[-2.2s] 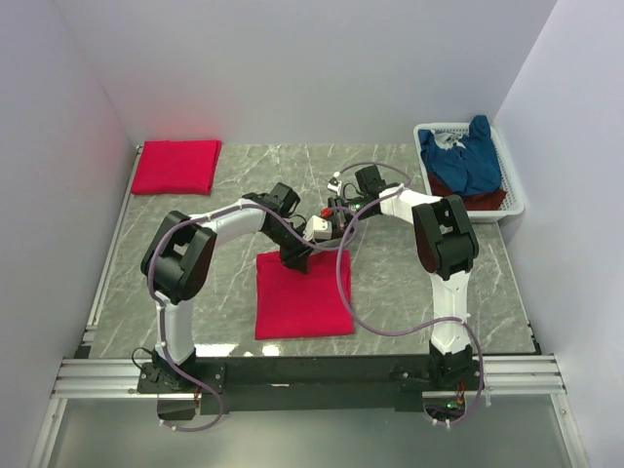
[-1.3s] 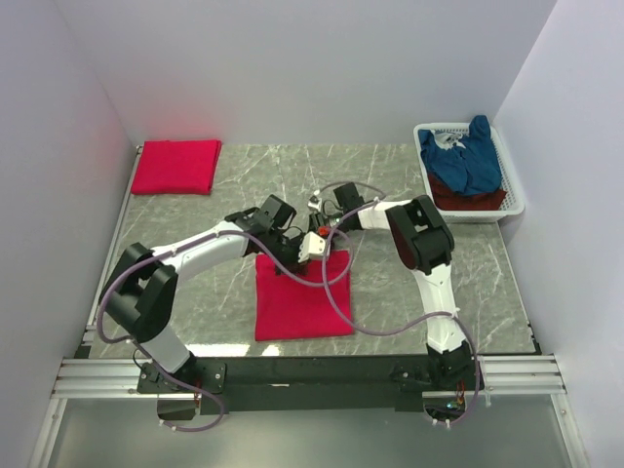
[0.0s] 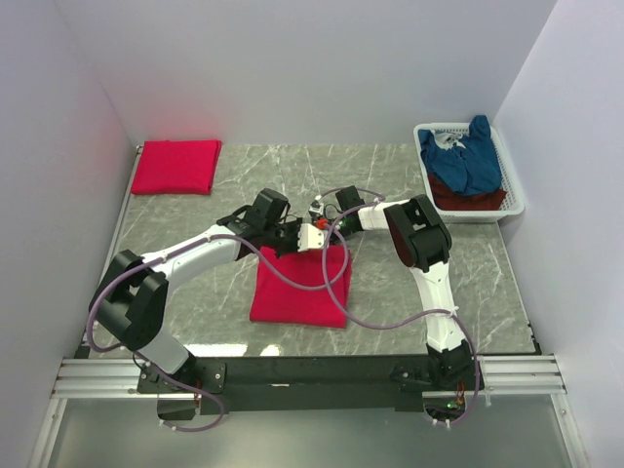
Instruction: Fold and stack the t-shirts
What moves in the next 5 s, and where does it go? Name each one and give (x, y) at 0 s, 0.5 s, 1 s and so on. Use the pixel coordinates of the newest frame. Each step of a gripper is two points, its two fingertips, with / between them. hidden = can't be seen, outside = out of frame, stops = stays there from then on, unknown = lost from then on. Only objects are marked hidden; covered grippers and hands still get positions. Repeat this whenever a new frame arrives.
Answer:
folded red t-shirt: (302, 286) (302, 280) (302, 276) (301, 275) (301, 275) (302, 273) (302, 267) (303, 262) stops
robot's left gripper: (305, 245)/(305, 245) (307, 235)/(307, 235) (308, 237)/(308, 237) (302, 239)/(303, 248) (260, 212)/(269, 220) (267, 230)/(277, 229) (275, 234)/(276, 233) (261, 228)/(261, 228) (252, 230)/(258, 228) (273, 237)/(280, 238) (294, 241)/(301, 241)
robot's right gripper: (300, 259)/(300, 260) (300, 260)/(300, 260) (302, 260)/(302, 260) (307, 238)/(313, 239) (346, 214)/(355, 215) (343, 248)/(351, 251) (344, 247)/(344, 247) (346, 227)/(346, 227) (338, 213)/(349, 215) (347, 263)/(355, 266) (338, 272)/(346, 273)

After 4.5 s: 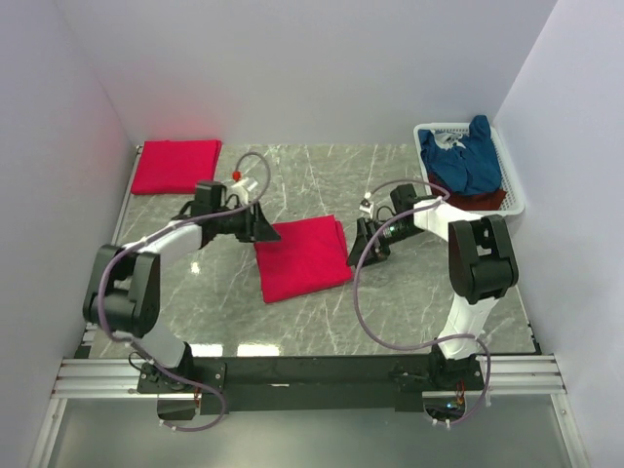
robot's left gripper: (273, 237)/(280, 238) (294, 241)/(301, 241) (291, 244)/(293, 244) (278, 232)/(284, 231) (278, 282)/(283, 281) (265, 281)/(269, 277) (256, 237)/(263, 236) (259, 242)/(264, 240) (261, 236)/(266, 235) (266, 239)/(267, 239) (258, 239)/(258, 239)
robot's right gripper: (347, 263)/(355, 266) (338, 272)/(346, 273) (341, 289)/(341, 289) (341, 287)/(347, 287) (314, 288)/(317, 288) (325, 287)/(330, 289) (331, 235)/(337, 236) (334, 239)/(341, 240) (339, 236)/(346, 238) (339, 237)/(342, 238) (345, 232)/(345, 232)

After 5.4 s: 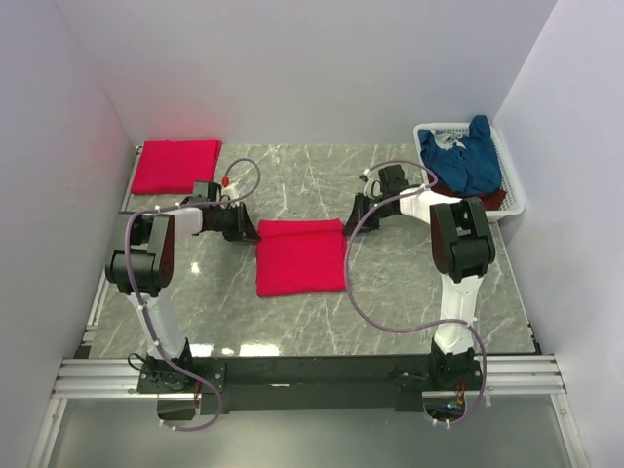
robot's left gripper: (259, 239)/(260, 239) (256, 245)/(262, 244) (261, 252)/(261, 252) (257, 246)/(260, 246) (292, 281)/(292, 281) (273, 285)/(273, 285) (271, 228)/(272, 227) (278, 221)/(278, 221) (243, 208)/(250, 203) (188, 226)/(206, 218) (179, 245)/(195, 228)
robot's right gripper: (344, 232)/(344, 232) (341, 241)/(346, 242) (340, 251)/(340, 251) (337, 242)/(349, 244) (303, 284)/(303, 284) (327, 285)/(327, 285) (328, 231)/(328, 231) (320, 224)/(320, 224) (344, 199)/(350, 203) (279, 239)/(288, 231) (261, 295)/(266, 285)

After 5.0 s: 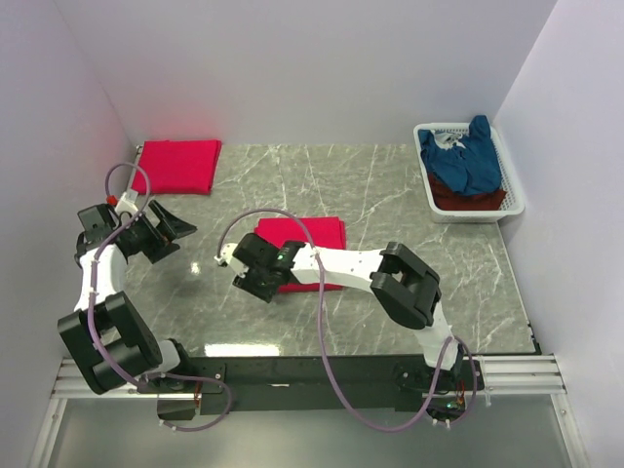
folded red t-shirt: (301, 254) (301, 253) (300, 253) (298, 253) (294, 253) (290, 252) (281, 241) (257, 212) (233, 178) (216, 164) (201, 149)
robot's left gripper: (179, 245)/(195, 228) (179, 250)/(194, 231) (226, 265)/(238, 246) (252, 258)/(261, 238) (263, 248)/(270, 235) (270, 243)/(275, 234) (268, 229)/(269, 228) (241, 180)/(242, 179) (216, 142)/(218, 142) (204, 133)/(207, 133) (200, 116)/(202, 116)
robot's right gripper: (261, 296)/(265, 285) (262, 291)/(262, 291) (264, 268)/(264, 268) (261, 267)/(261, 267) (255, 264)/(255, 264) (251, 263)/(251, 263) (247, 267)/(257, 256) (295, 240)/(313, 228) (304, 246)/(322, 234) stops

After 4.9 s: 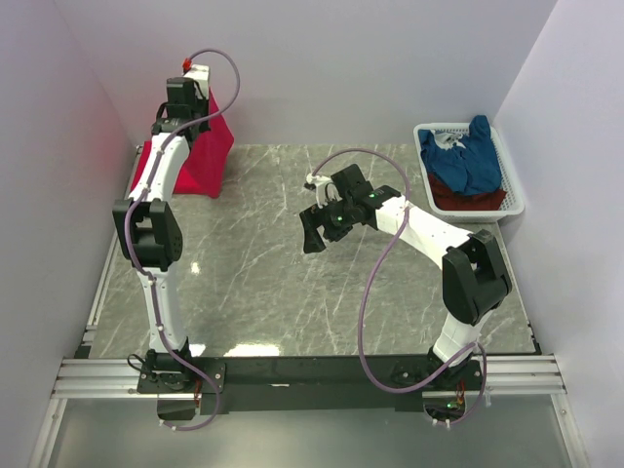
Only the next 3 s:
folded red t-shirt: (201, 149) (199, 144) (191, 150) (186, 159) (183, 164) (178, 167) (173, 169)
robot's left gripper: (200, 118)/(202, 119) (199, 112)/(201, 112) (185, 117)/(187, 117) (176, 126)/(178, 126) (167, 128)/(169, 128) (135, 119)/(166, 124) (140, 103)/(177, 110)
robot's right gripper: (305, 250)/(323, 238) (305, 250)/(323, 238) (305, 251)/(323, 239) (305, 252)/(323, 240) (305, 253)/(324, 241) (307, 252)/(325, 241) (355, 213)/(376, 208)

